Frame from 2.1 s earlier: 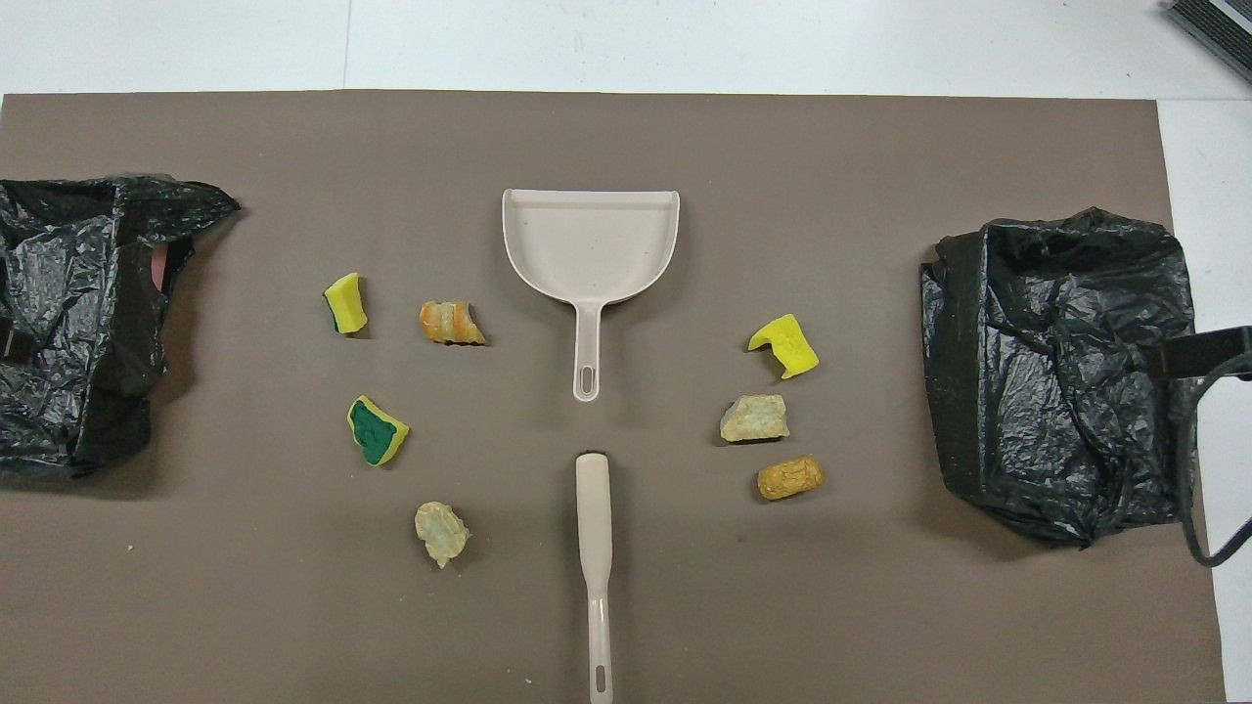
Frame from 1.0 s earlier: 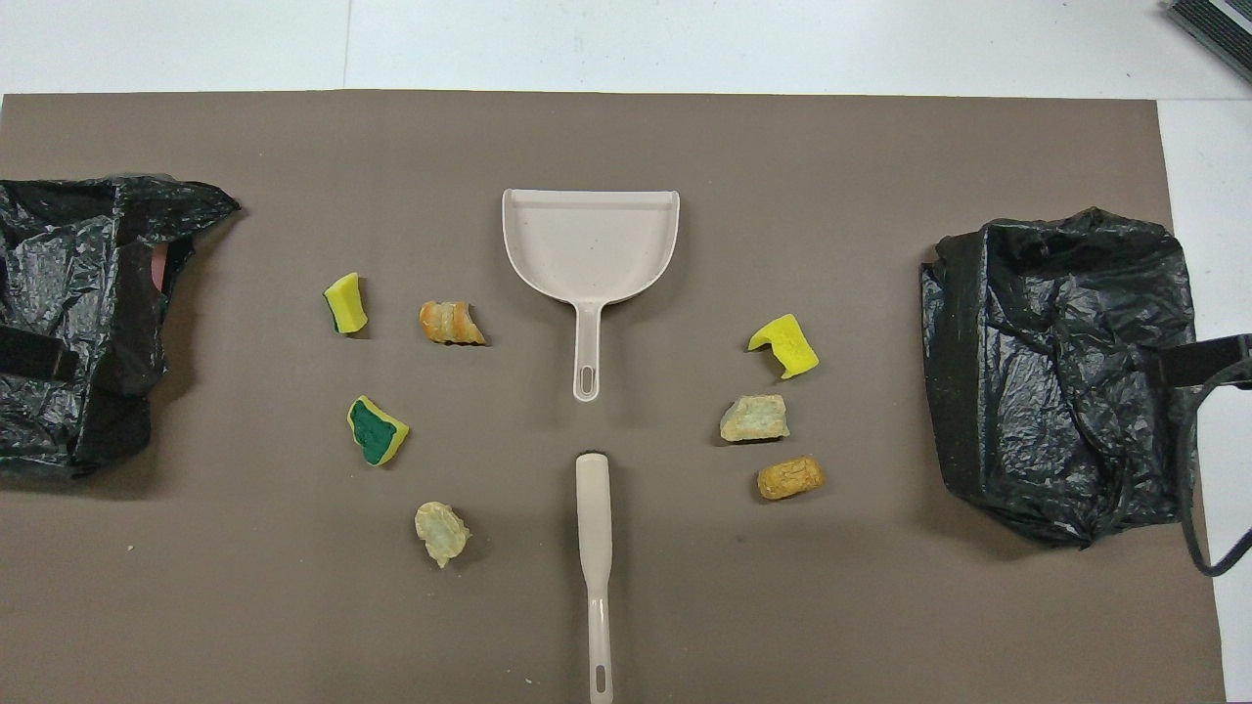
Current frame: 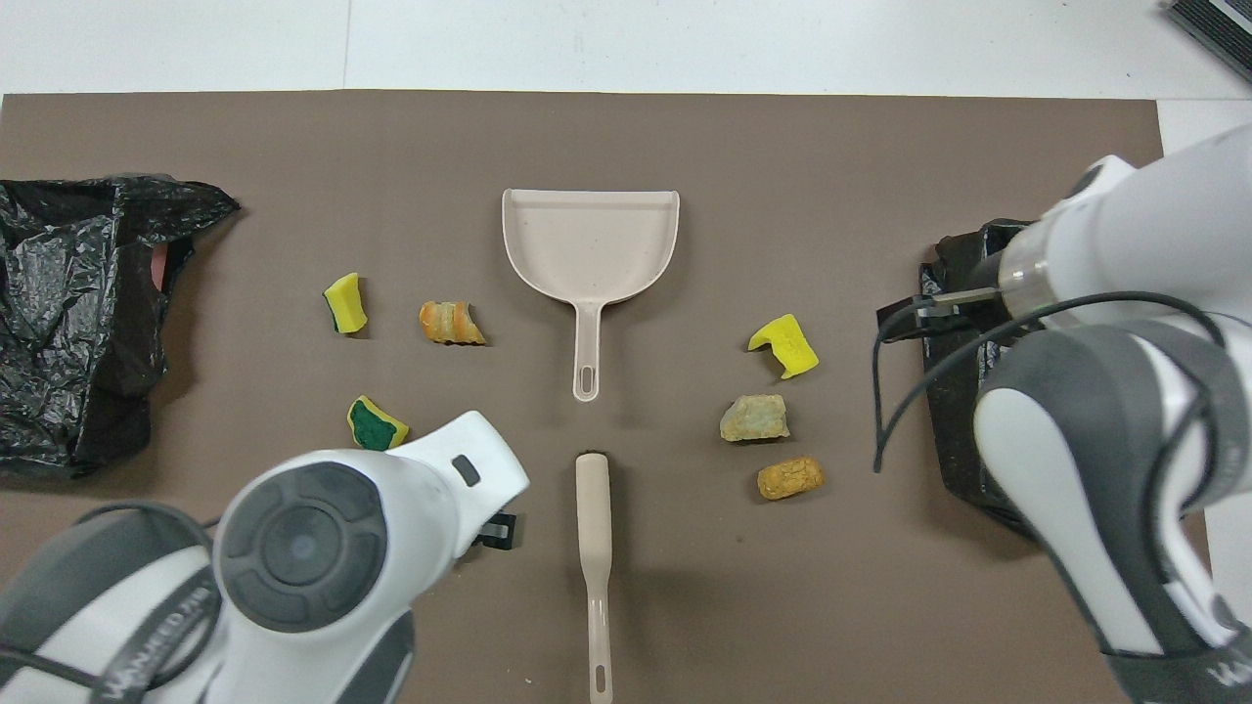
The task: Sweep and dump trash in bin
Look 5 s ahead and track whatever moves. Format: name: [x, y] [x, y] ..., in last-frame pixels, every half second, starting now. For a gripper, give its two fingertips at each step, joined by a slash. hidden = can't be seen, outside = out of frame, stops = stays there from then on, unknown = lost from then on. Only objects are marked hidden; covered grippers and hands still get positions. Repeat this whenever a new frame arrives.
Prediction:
beige dustpan: [591, 268] [591, 268] [591, 268] [591, 268] [591, 268] [594, 262] [603, 272] [602, 339] [591, 379] stops
beige hand brush: [595, 575] [595, 575] [595, 575] [590, 576] [561, 574] [438, 506] [313, 390] [264, 328] [293, 330] [362, 356] [459, 410]
small yellow-green sponge piece: [346, 303] [346, 303] [346, 303] [346, 303] [346, 303] [346, 303] [346, 303] [346, 303] [363, 310] [411, 332] [522, 385]
orange striped pastry piece: [450, 323] [450, 323] [450, 323] [450, 323] [450, 323] [450, 323] [450, 323] [450, 323] [450, 323] [463, 327] [544, 346]
robot's left gripper: [497, 521]/[405, 509] [605, 591]/[524, 582] [635, 613]/[563, 608] [611, 616]/[582, 614] [571, 619]/[550, 618] [445, 550]/[422, 547] [301, 428]/[277, 427] [252, 358]/[231, 356] [281, 373]/[261, 369] [354, 397]/[335, 390] [459, 457]/[442, 448]
robot's right gripper: [963, 321]/[876, 329] [794, 332]/[716, 325] [668, 330]/[593, 317] [624, 327]/[552, 320] [611, 334]/[566, 333] [612, 327]/[588, 328] [696, 304]/[677, 322] [696, 346]/[692, 370] [671, 375]/[667, 400] [671, 389]/[666, 413] [680, 395]/[675, 419]

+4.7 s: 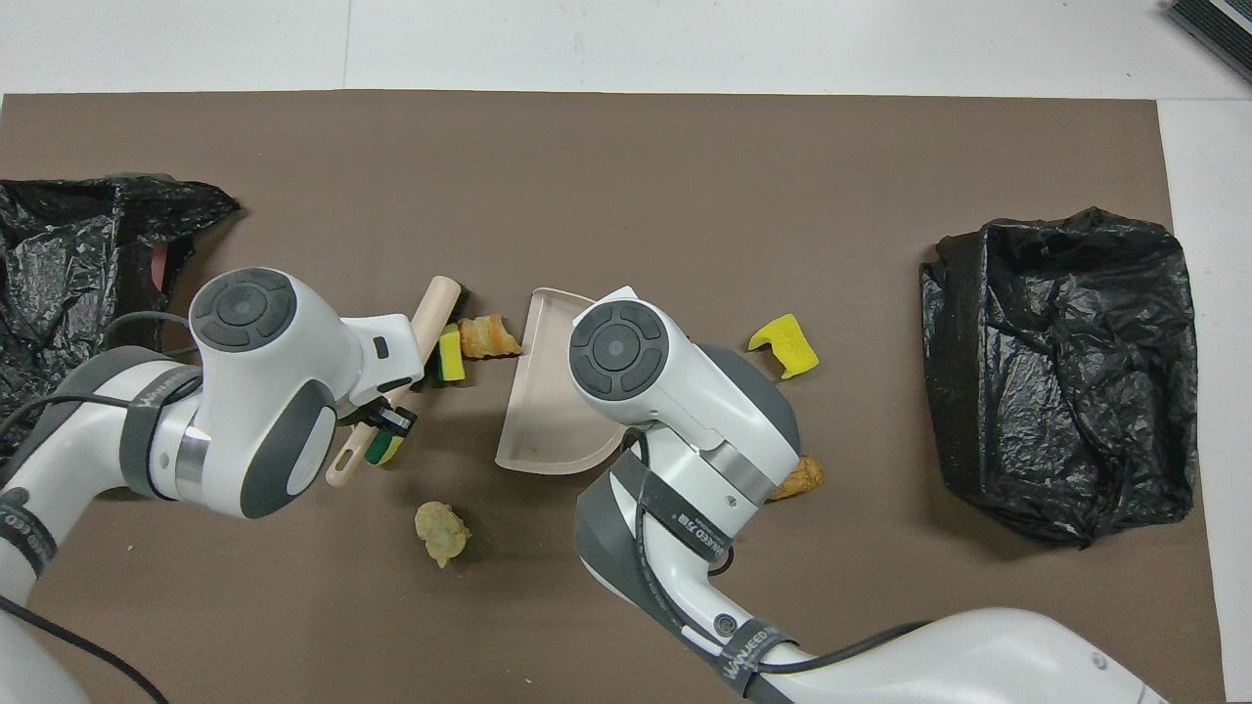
beige dustpan: [591, 387] [595, 389] [591, 406] [588, 424] [585, 446] [587, 465] [609, 467] stops
beige hand brush: [397, 379] [498, 430] [394, 439] [324, 451] [359, 470] [389, 486] [407, 479] [448, 493] [502, 518] [479, 546] [420, 577]
small yellow-green sponge piece: [450, 354] [566, 404] [577, 423] [584, 441] [580, 458] [577, 471] hidden hidden hidden hidden hidden
orange striped pastry piece: [489, 336] [578, 352] [576, 369] [573, 385] [572, 401] [576, 414] [598, 417] [606, 417] stops
wide green-yellow sponge piece: [376, 430] hidden hidden [383, 433] [411, 442] [437, 451] [453, 451] [490, 462] hidden hidden hidden
robot's left gripper: [385, 419]/[367, 410] [494, 473]/[476, 465] [440, 484]/[418, 486] [315, 490]/[292, 496] [338, 505]/[317, 510] [408, 526]/[387, 526] [413, 516]/[392, 516] [445, 525]/[424, 525] [544, 576]/[524, 574] [491, 578]/[469, 582] [430, 616]/[408, 627]
robot's right gripper: [672, 391]/[667, 415] [682, 396]/[677, 420] [683, 397]/[678, 421] [676, 416]/[675, 440] [676, 454]/[674, 479] [680, 457]/[678, 482] [705, 462]/[703, 487] stops

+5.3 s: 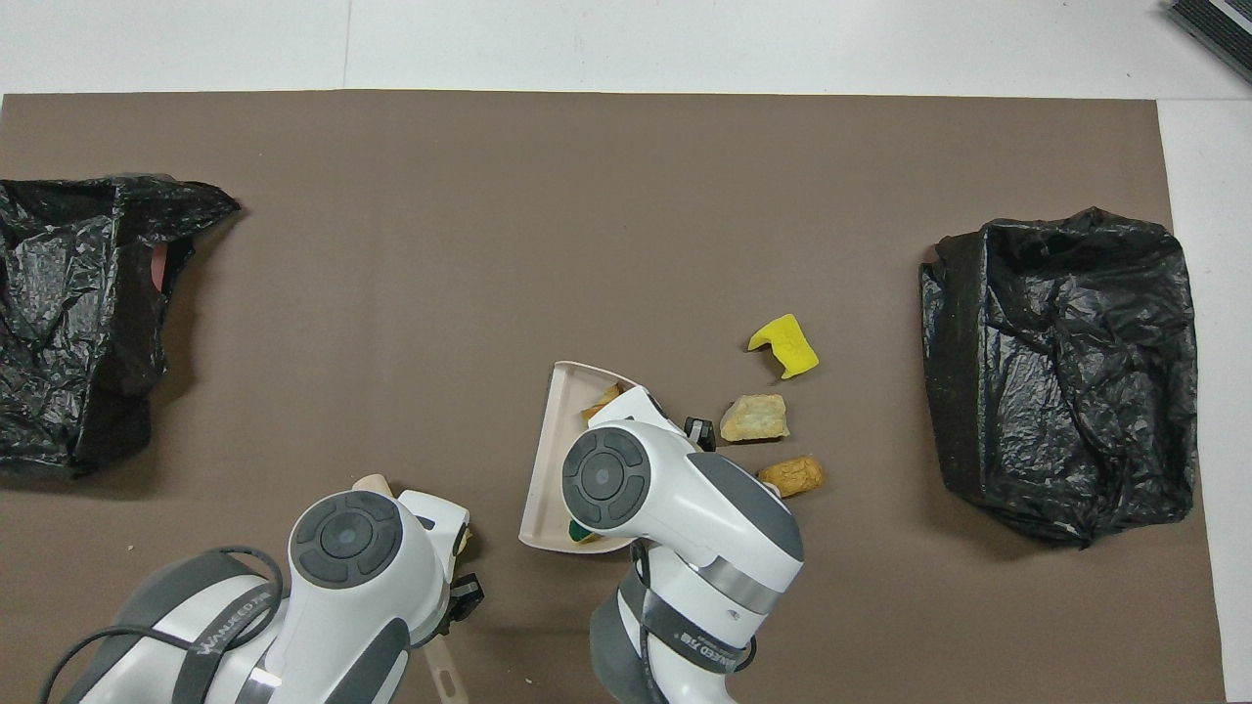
beige dustpan: [614, 465] [614, 465] [614, 465] [619, 460] [666, 430] [896, 385] [1062, 364] [1149, 361] [1143, 390] [1115, 407] [1126, 398]
beige hand brush: [417, 596] [482, 546] [532, 531] [504, 519] [469, 513] [489, 565] [515, 603] [532, 625] stops
small yellow-green sponge piece: hidden hidden hidden hidden hidden [912, 422] [1081, 397] [1176, 381] [1176, 393] hidden hidden
orange striped pastry piece: [608, 413] [608, 413] [608, 413] [613, 407] [663, 380] [881, 342] [1041, 321] [1121, 317] [1088, 356] [1032, 388] [1025, 388]
wide green-yellow sponge piece: [591, 514] [591, 514] hidden [597, 502] [645, 470] [869, 436] [1041, 415] [1143, 405] [1148, 430] [1106, 438] hidden
pale rounded pastry piece: hidden [509, 491] [570, 452] [570, 452] [616, 422] [835, 384] [997, 370] [1087, 374] [1081, 413] [1014, 440] [1015, 440]
robot's left gripper: [440, 624]/[418, 635] [509, 580]/[488, 586] [558, 578]/[537, 577] [504, 548]/[483, 546] [478, 551]/[456, 549] [497, 620]/[474, 619] [541, 660]/[520, 660] [542, 673]/[520, 673] [553, 676]/[515, 679] [576, 602]/[497, 607] [401, 433]/[314, 429]
robot's right gripper: [705, 469]/[700, 493] [705, 468]/[700, 492] [705, 468]/[700, 492] [705, 468]/[700, 492] [757, 448]/[749, 473] [1015, 407]/[1007, 437] outside outside outside outside outside

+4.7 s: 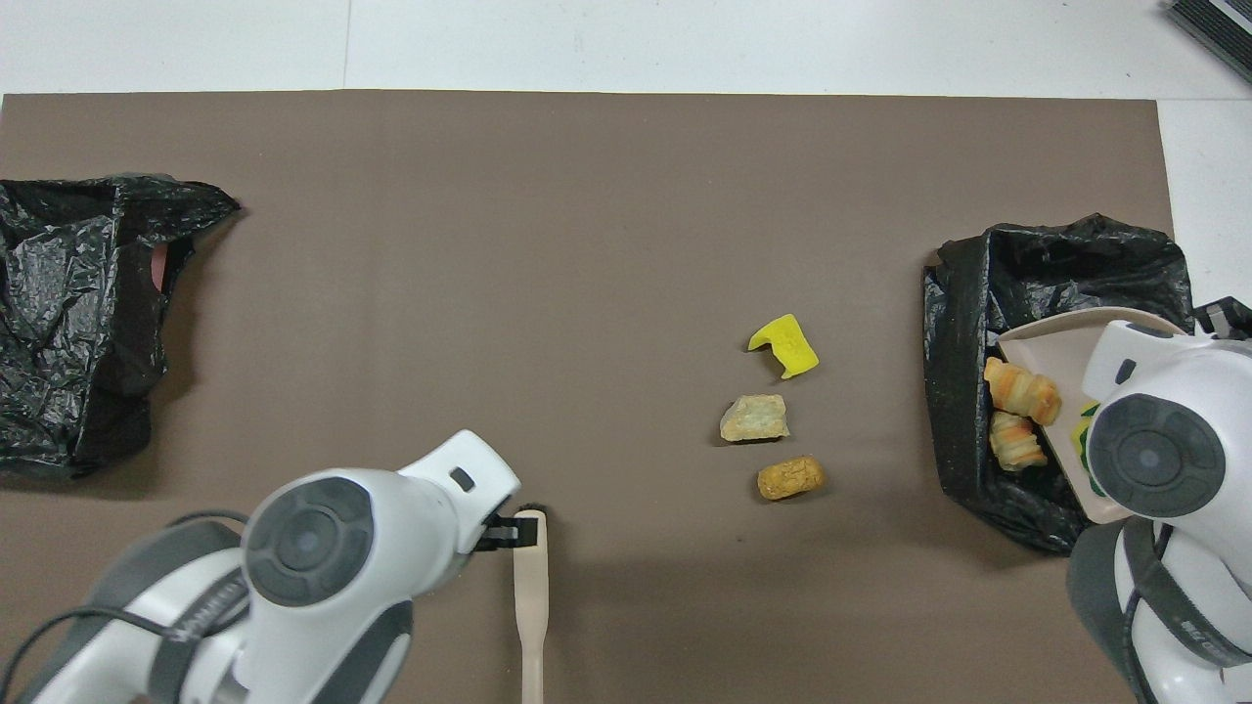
beige dustpan: [1115, 407] [1132, 392] [1142, 390] [1133, 409] [1081, 415] [1026, 397] [1147, 381] [1180, 378] [1166, 383] [1072, 376] [830, 350]
small yellow-green sponge piece: hidden hidden hidden hidden [1009, 427] [933, 405] [1061, 405] [1104, 409] hidden hidden hidden
wide green-yellow sponge piece: [1099, 438] hidden hidden [1068, 452] hidden [1068, 452] [1068, 452] [1068, 452] [1068, 452] hidden hidden
robot's left gripper: [518, 532]/[436, 533] [342, 389]/[251, 382] [184, 335]/[72, 322] [144, 316]/[28, 299] [122, 321]/[4, 306] stops
robot's right gripper: outside outside outside outside outside [1178, 405]/[1172, 439] outside outside outside [1234, 355]/[1233, 390] [936, 426]/[914, 448]

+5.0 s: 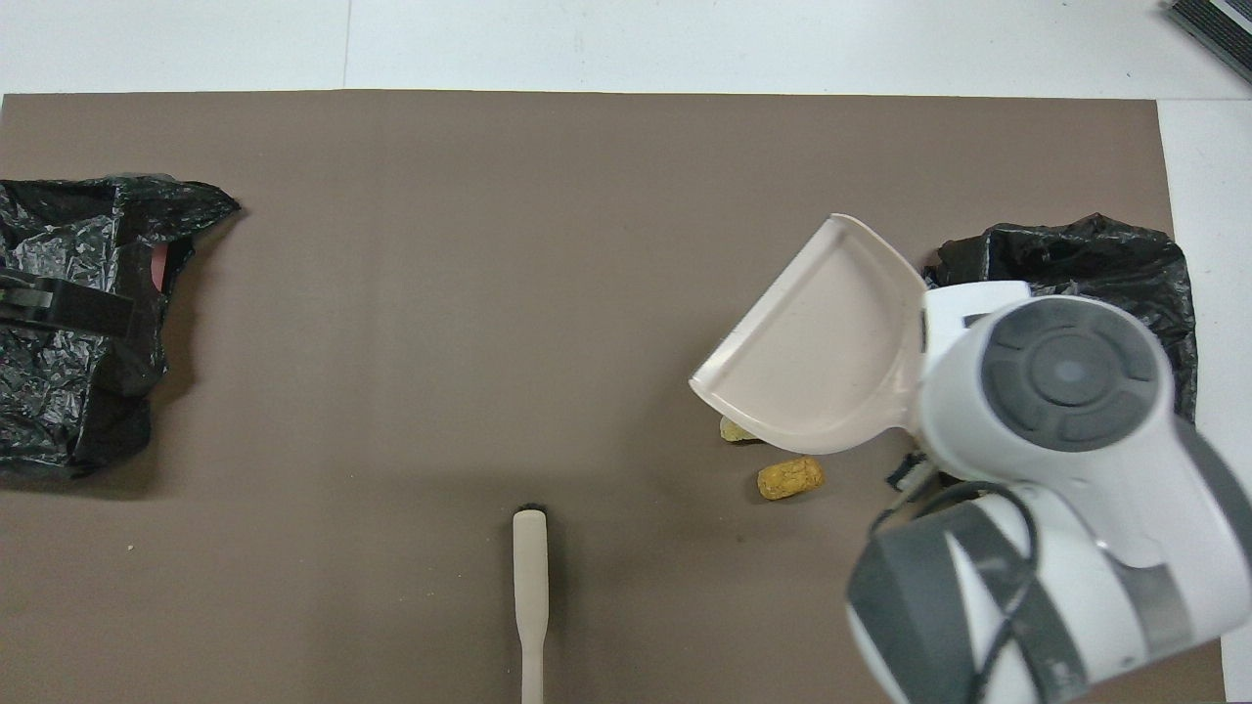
beige dustpan: [837, 352] [656, 306] [556, 273] [534, 272] [527, 275] stops
robot's left gripper: [127, 324]/[8, 308] [127, 324]/[8, 308] [126, 324]/[8, 308] [126, 324]/[8, 308] [127, 324]/[8, 308] [195, 322]/[85, 306] [380, 309]/[288, 305] [509, 322]/[430, 323] [564, 352]/[492, 355] [545, 361]/[513, 362] [512, 364]/[488, 359]
robot's right gripper: [950, 424]/[929, 447] [686, 409]/[658, 413] [559, 365]/[534, 363] [539, 360]/[515, 359] [558, 346]/[492, 347] [564, 443]/[479, 450] [568, 610]/[484, 633] [567, 673]/[490, 696] [563, 679]/[488, 700] [549, 681]/[513, 692] [551, 675]/[530, 682]

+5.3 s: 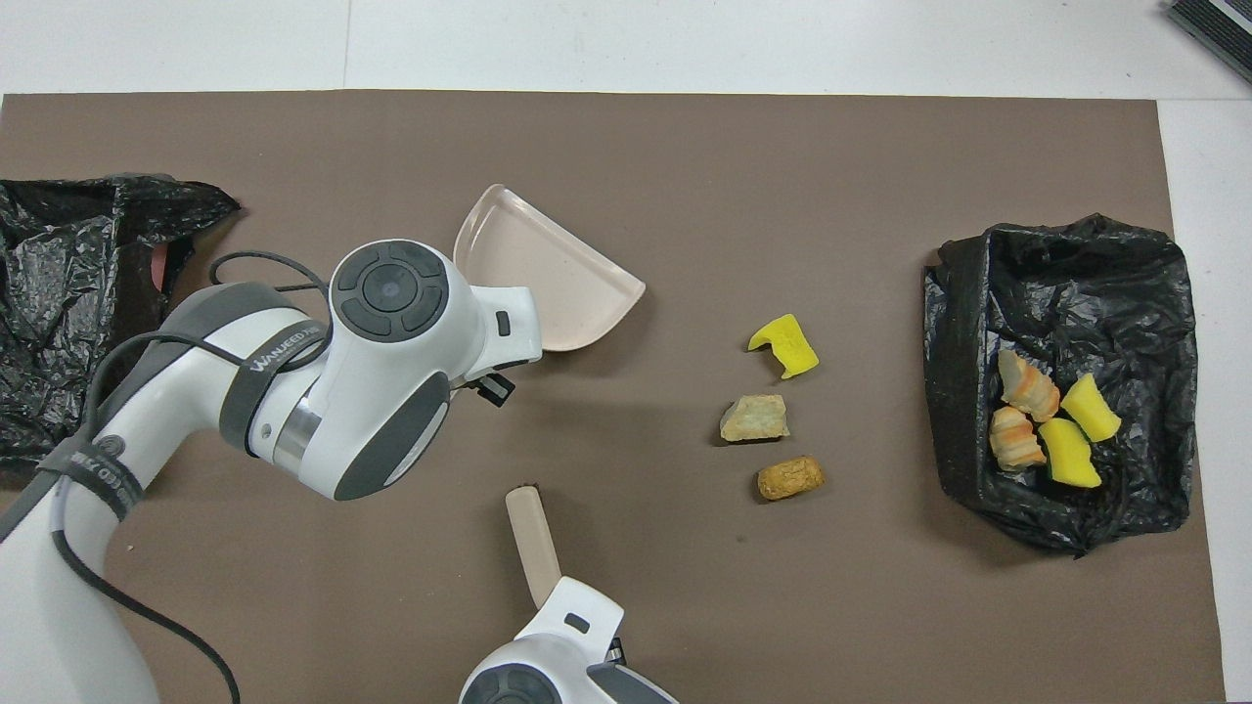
beige dustpan: [532, 286] [557, 346] [579, 402] [594, 436] [594, 442] [586, 433] [582, 428] [581, 430] [580, 436] [577, 438] [566, 428]
beige hand brush: [554, 612] [716, 546] [854, 444] [825, 472] [736, 486] [678, 484] [744, 505] [802, 560] [727, 555] [660, 524] [714, 432]
L-shaped yellow sponge piece: [786, 346] [786, 346] [786, 346] [800, 348] [704, 354] [655, 352] [647, 350] [646, 351] [649, 356] [649, 360] [637, 354]
pale angular bread chunk: [755, 418] [755, 418] [755, 418] [755, 418] [667, 425] [590, 426] [567, 423] [566, 423] [567, 428] [565, 430] [552, 420]
golden brown nugget: [788, 477] [788, 477] [788, 477] [778, 482] hidden hidden [726, 501] [726, 501] [676, 489] [612, 473] [603, 463]
robot's left gripper: [473, 376]/[452, 361] [450, 384]/[443, 361] [467, 427]/[464, 402] [481, 457]/[480, 432] [484, 468]/[481, 443] [481, 466]/[478, 442] [470, 460]/[466, 436] [470, 460]/[467, 436] [469, 460]/[468, 436] [467, 459]/[465, 434] [448, 449]/[445, 425]
robot's right gripper: [578, 655]/[557, 662] [739, 603]/[715, 611] [881, 492]/[858, 498] [858, 516]/[836, 520] [757, 523]/[737, 526] [660, 543]/[639, 546] [782, 540]/[759, 546] [830, 619]/[807, 621] [731, 605]/[711, 605] [649, 596]/[629, 596] [740, 520]/[720, 529]

